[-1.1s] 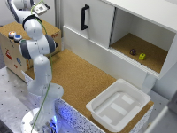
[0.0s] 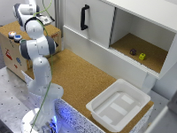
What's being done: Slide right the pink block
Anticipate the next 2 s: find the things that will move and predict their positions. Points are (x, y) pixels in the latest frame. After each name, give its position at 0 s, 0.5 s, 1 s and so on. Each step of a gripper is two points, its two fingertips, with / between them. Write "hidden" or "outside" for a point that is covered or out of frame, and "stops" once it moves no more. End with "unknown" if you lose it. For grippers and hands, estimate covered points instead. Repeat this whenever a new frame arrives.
gripper: (33, 32)/(33, 32) (36, 33)/(36, 33) (39, 32)/(39, 32) (43, 30)/(43, 30) (44, 30)/(44, 30)

